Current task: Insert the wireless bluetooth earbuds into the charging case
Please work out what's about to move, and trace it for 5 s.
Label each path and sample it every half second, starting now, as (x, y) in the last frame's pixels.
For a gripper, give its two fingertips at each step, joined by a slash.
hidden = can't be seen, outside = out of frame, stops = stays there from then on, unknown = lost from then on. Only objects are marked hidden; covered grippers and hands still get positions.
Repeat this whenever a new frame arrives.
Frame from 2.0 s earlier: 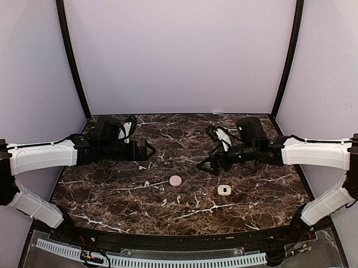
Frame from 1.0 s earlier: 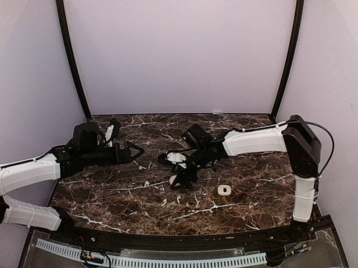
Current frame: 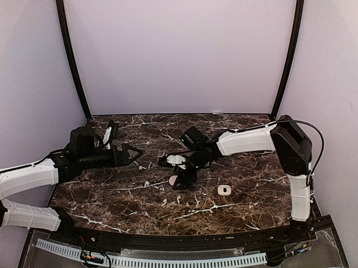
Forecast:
pink charging case: (175, 181) (175, 181) (175, 181) (175, 181) (173, 175) (167, 157) (168, 161) stops
robot's left gripper: (130, 156)/(142, 153) (131, 156)/(143, 153) (131, 156)/(143, 153) (130, 157)/(143, 153) (127, 160)/(140, 155) (133, 160)/(141, 154) (143, 160)/(152, 156) (140, 162)/(153, 159) (137, 157)/(150, 154) stops
robot's right gripper: (174, 189)/(175, 174) (175, 189)/(176, 174) (176, 189)/(177, 176) (175, 188)/(175, 178) (174, 185)/(176, 175) (166, 160)/(169, 150) (170, 167)/(175, 156) (170, 166)/(178, 153) (165, 169)/(174, 157) (165, 169)/(171, 160) (165, 168)/(170, 160)

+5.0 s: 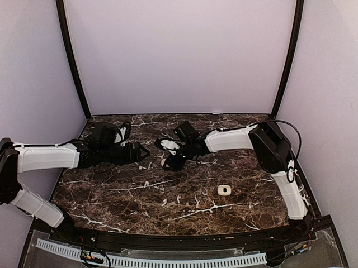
pink charging case: (166, 163) (165, 164) (166, 152) (162, 152) (160, 153) (159, 152) (157, 153) (158, 153) (153, 145) (148, 140) (143, 134)
robot's left gripper: (136, 157)/(149, 153) (135, 158)/(148, 155) (140, 158)/(151, 154) (148, 153)/(154, 148) (150, 156)/(155, 151) (153, 155)/(157, 150) (155, 155)/(157, 151) (155, 154)/(156, 152) (149, 145)/(150, 145) (140, 136)/(140, 138) (139, 133)/(138, 136)
robot's right gripper: (164, 168)/(170, 160) (163, 169)/(168, 162) (164, 157)/(168, 148) (160, 158)/(164, 149) (158, 159)/(162, 150) (156, 158)/(160, 148) (155, 160)/(159, 150) (155, 164)/(162, 145) (174, 151)/(179, 135) (199, 142)/(185, 133) (205, 137)/(188, 133)

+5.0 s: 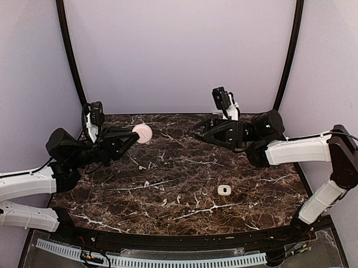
pink charging case: (142, 133) (144, 128) (148, 127) (142, 119) (159, 141) (157, 136) (160, 140) (163, 142) (164, 143) (164, 143) (166, 139)
robot's left gripper: (139, 132)/(138, 135) (140, 127)/(140, 130) (147, 129)/(146, 133) (138, 118)/(140, 122) (155, 139)/(159, 144) (156, 138)/(159, 142) (160, 142)/(162, 145) (162, 144)/(164, 147) (164, 145)/(165, 148) stops
robot's right gripper: (205, 135)/(188, 132) (187, 128)/(181, 124) (168, 128)/(164, 123) (174, 122)/(177, 120) (184, 115)/(190, 120) (184, 121)/(189, 128) (174, 129)/(178, 135) (170, 136)/(172, 140) (167, 138)/(169, 142) (165, 143)/(166, 145) (166, 138)/(167, 141)

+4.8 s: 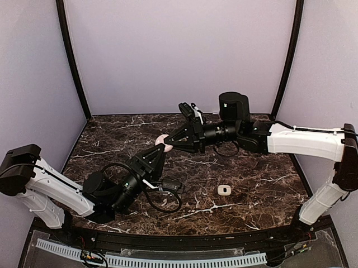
pink charging case: (164, 143) (171, 130) (185, 126) (188, 132) (182, 148) (180, 155) (179, 154) (175, 145) (171, 133) (172, 128) (172, 127)
robot's left gripper: (164, 145)/(166, 149) (162, 146)/(166, 152) (149, 116)/(161, 133) (166, 134)/(169, 147) (173, 143)/(175, 154) (176, 150)/(177, 157) (177, 153)/(177, 158) (172, 143)/(172, 148) (167, 130)/(167, 135) (168, 126)/(169, 131) (168, 125)/(168, 130)
robot's right gripper: (165, 142)/(166, 144) (173, 129)/(174, 132) (186, 123)/(187, 123) (192, 131)/(192, 128) (183, 151)/(182, 147) (181, 157)/(181, 153) (181, 159)/(180, 154) (189, 151)/(190, 132) (188, 141)/(186, 127) (177, 144)/(175, 131) (173, 139)/(172, 129)

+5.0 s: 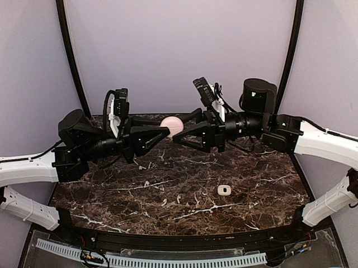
pink charging case: (172, 127) (172, 127) (171, 128) (174, 133) (174, 141) (174, 144) (177, 150) (186, 154) (198, 154) (206, 155) (209, 156)
robot's left gripper: (168, 125)/(168, 130) (167, 125)/(168, 129) (167, 121)/(168, 133) (168, 128)/(171, 140) (172, 128)/(176, 140) (170, 126)/(176, 137) (167, 123)/(174, 133) (150, 136)/(159, 143) (138, 174)/(147, 177) (146, 185)/(153, 187) (159, 191)/(166, 195)
robot's right gripper: (173, 139)/(172, 129) (172, 137)/(171, 131) (172, 137)/(171, 133) (175, 143)/(175, 139) (175, 150)/(175, 145) (176, 152)/(176, 147) (179, 160)/(179, 156) (197, 165)/(198, 161) (205, 162)/(206, 159) (207, 163)/(207, 159) (210, 164)/(211, 160)

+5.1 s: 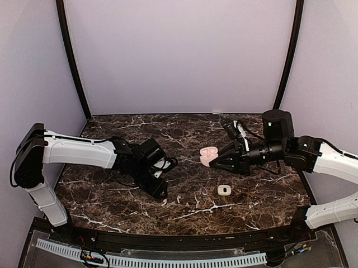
white earbud: (164, 202) (164, 202) (164, 201) (161, 197) (162, 195) hidden hidden hidden hidden hidden hidden
robot's left gripper: (158, 192)/(166, 197) (156, 194)/(166, 202) (152, 193)/(162, 202) (146, 182)/(156, 190) (158, 189)/(166, 194) (157, 189)/(164, 195) (160, 192)/(167, 198) (163, 193)/(169, 199) (163, 194)/(168, 198) (163, 195)/(167, 198) (165, 191)/(168, 193)

